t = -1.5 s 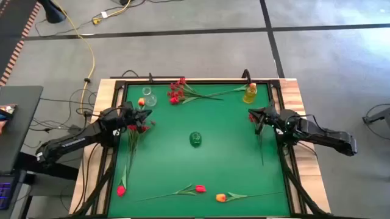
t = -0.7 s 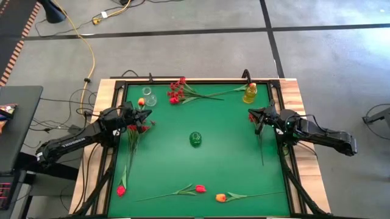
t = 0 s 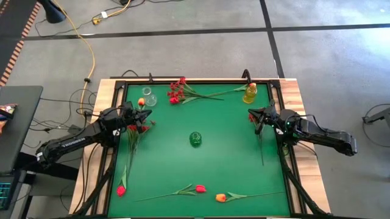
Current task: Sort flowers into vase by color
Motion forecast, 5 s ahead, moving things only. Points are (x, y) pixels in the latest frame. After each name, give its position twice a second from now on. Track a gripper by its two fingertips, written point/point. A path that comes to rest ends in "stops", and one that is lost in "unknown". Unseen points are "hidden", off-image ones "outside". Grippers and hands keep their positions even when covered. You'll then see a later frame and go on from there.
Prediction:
robot's left gripper: (152, 112)/(152, 112) (152, 112)/(152, 112) (152, 112)/(152, 112) (153, 114)/(153, 114) (149, 107)/(149, 107) (154, 94)/(155, 96) (174, 95)/(177, 101) (179, 91)/(183, 96) (178, 88)/(182, 93) stops
robot's right gripper: (248, 110)/(249, 109) (248, 110)/(249, 109) (248, 110)/(249, 109) (248, 110)/(249, 109) (248, 106)/(248, 105) (237, 100)/(238, 99) (210, 100)/(211, 97) (206, 101)/(209, 95) (212, 100)/(214, 95) (217, 103)/(220, 98) (217, 103)/(220, 99)

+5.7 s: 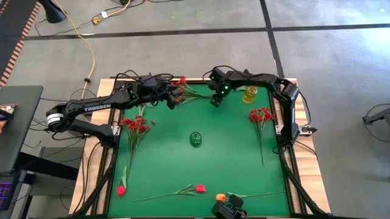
red flower bouquet: (188, 92) (188, 92) (193, 87) (192, 90) (193, 92) (193, 92) (193, 92) (192, 92) (193, 90) (196, 67) (218, 56)
robot's right gripper: (215, 100)/(218, 96) (220, 104)/(222, 101) (222, 104)/(222, 104) (217, 98)/(217, 98) (206, 98)/(207, 97) (205, 102)/(210, 98) (210, 105)/(214, 100) (210, 107)/(212, 104) (211, 104)/(211, 104) (213, 87)/(213, 86) (229, 75)/(229, 75)

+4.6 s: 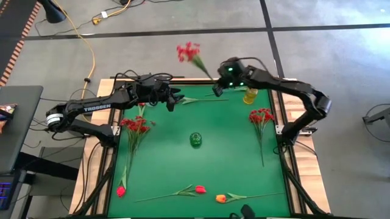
red flower bouquet: (197, 61) (223, 55) (249, 48) (257, 48) (259, 49) (257, 49) (253, 50) (250, 50) (248, 47) (231, 78) (213, 109)
robot's right gripper: (215, 82)/(215, 82) (235, 74)/(235, 73) (252, 73)/(252, 73) (255, 75)/(255, 75) (255, 77)/(256, 77) (253, 75)/(254, 75) (251, 77)/(251, 77) (251, 77)/(252, 77) (248, 72)/(249, 72) (228, 107)/(228, 107) (229, 129)/(229, 129)

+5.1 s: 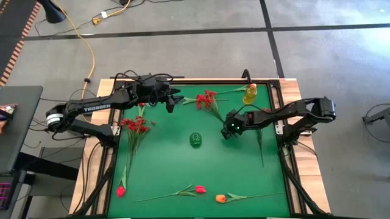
red flower bouquet: (213, 109) (213, 111) (213, 111) (209, 106) (218, 79) (244, 53) (264, 50) stops
robot's right gripper: (228, 129)/(229, 129) (220, 123)/(225, 120) (217, 126)/(223, 122) (216, 121)/(217, 120) (219, 95)/(220, 95) (243, 69)/(243, 68) (257, 68)/(258, 68) (255, 68)/(256, 68) (255, 66)/(256, 66) (256, 67)/(256, 67) (258, 69)/(259, 69)

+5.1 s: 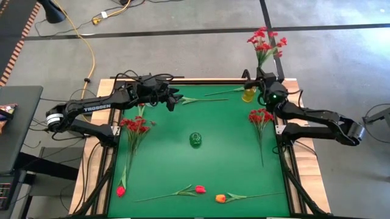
red flower bouquet: (263, 53) (264, 52) (259, 54) (253, 57) (253, 60) (249, 63) (255, 72) (250, 72) stops
robot's right gripper: (258, 68)/(259, 67) (257, 67)/(258, 67) (254, 69)/(254, 68) (251, 70)/(252, 70) (251, 73)/(253, 73) (250, 75)/(252, 74) (252, 77)/(260, 75) (252, 80)/(261, 78) (247, 84)/(255, 80) (246, 105)/(253, 101) (252, 128)/(259, 127)

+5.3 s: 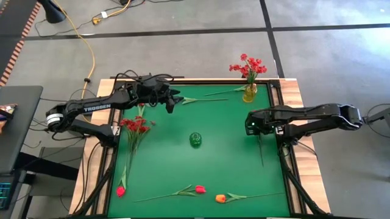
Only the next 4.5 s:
red flower bouquet: (261, 128) (254, 120) (247, 112) (254, 98) (281, 77) (293, 62) (285, 58) (279, 55) (276, 57) (274, 60)
robot's right gripper: (256, 132)/(263, 132) (259, 137)/(265, 136) (250, 134)/(251, 134) (244, 101)/(245, 101) (270, 78)/(271, 78) (282, 69)/(283, 70) (274, 64)/(275, 64) (270, 63)/(270, 63) (267, 65)/(268, 65) (267, 66)/(267, 66)

